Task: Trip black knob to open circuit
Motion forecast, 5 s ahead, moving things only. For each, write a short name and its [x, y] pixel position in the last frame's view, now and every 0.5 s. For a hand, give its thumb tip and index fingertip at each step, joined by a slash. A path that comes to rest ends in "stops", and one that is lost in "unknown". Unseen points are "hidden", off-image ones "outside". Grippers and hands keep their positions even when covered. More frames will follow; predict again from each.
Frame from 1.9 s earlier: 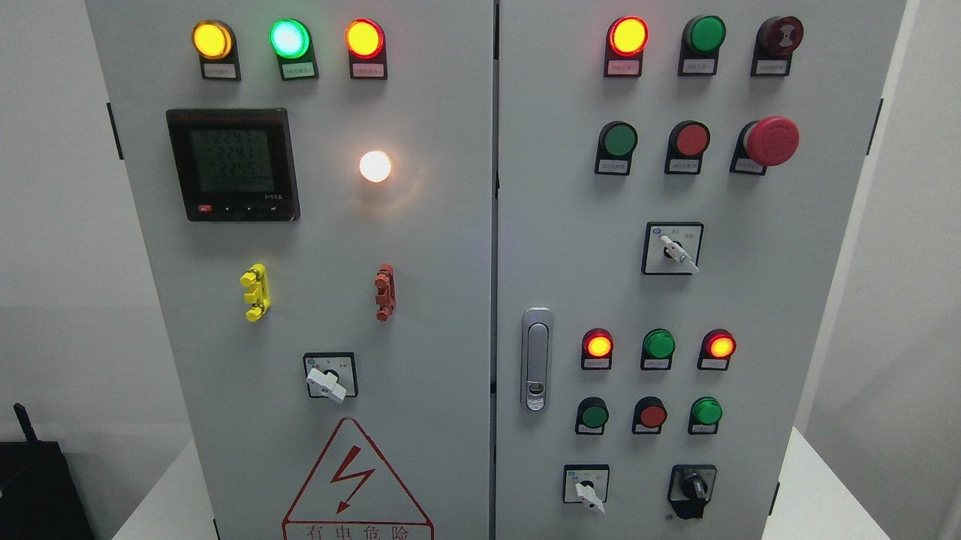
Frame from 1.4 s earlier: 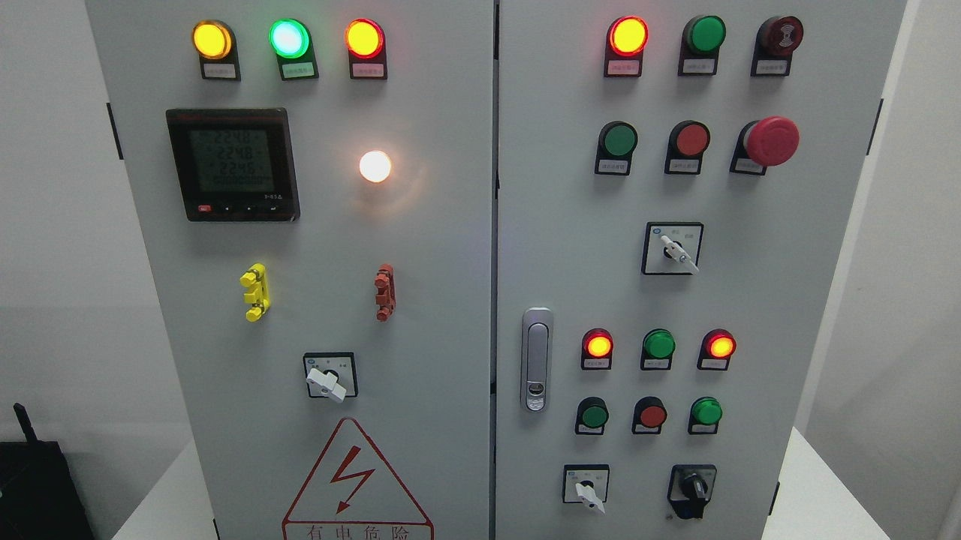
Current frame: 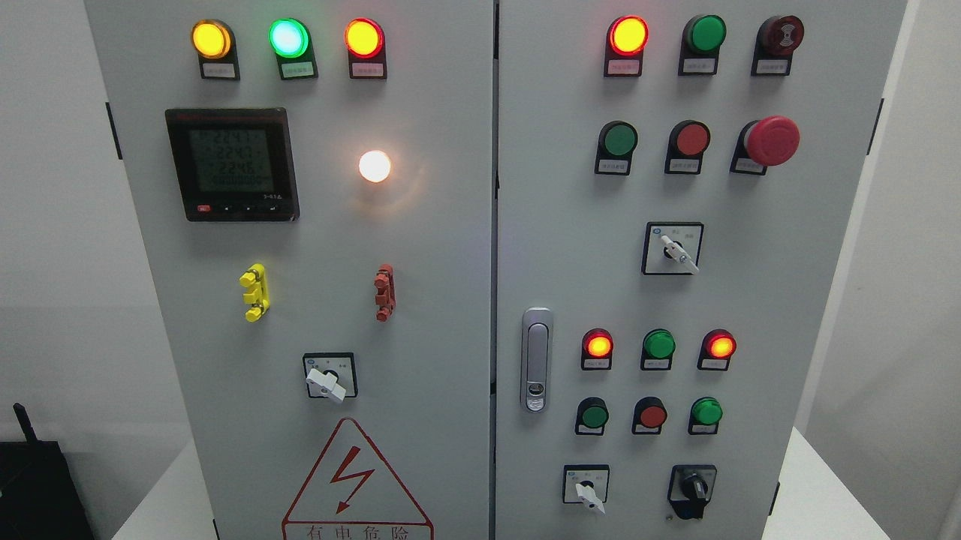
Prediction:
robot hand: outside outside outside outside outside outside outside [721, 538]/[725, 517] [719, 538]/[724, 516] [709, 538]/[713, 510] [702, 538]/[705, 509]

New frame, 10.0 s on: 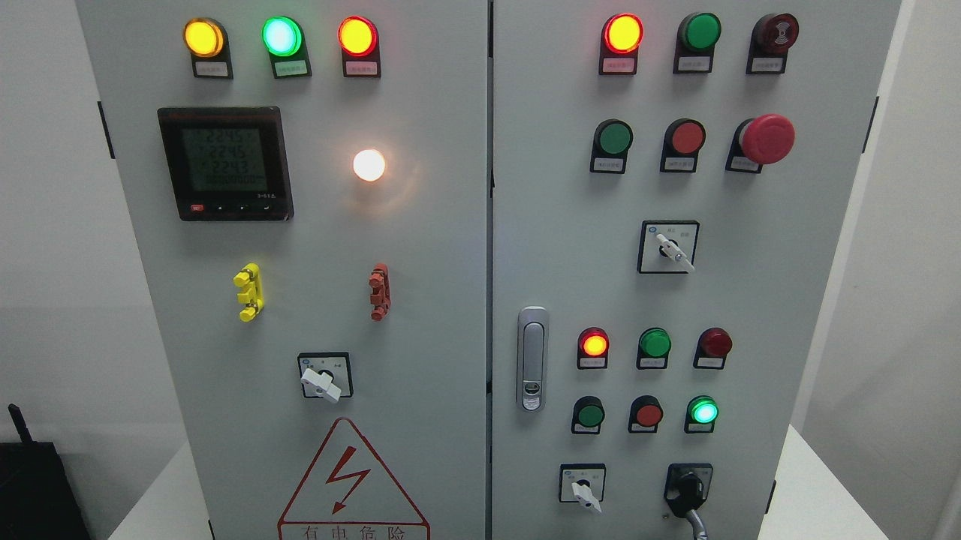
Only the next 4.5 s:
robot hand: [686, 538]/[689, 511] [688, 538]/[691, 512] [691, 538]/[694, 512] [696, 538]/[699, 511] [700, 538]/[703, 509] [706, 538]/[710, 510] [716, 538]/[721, 519] outside outside outside

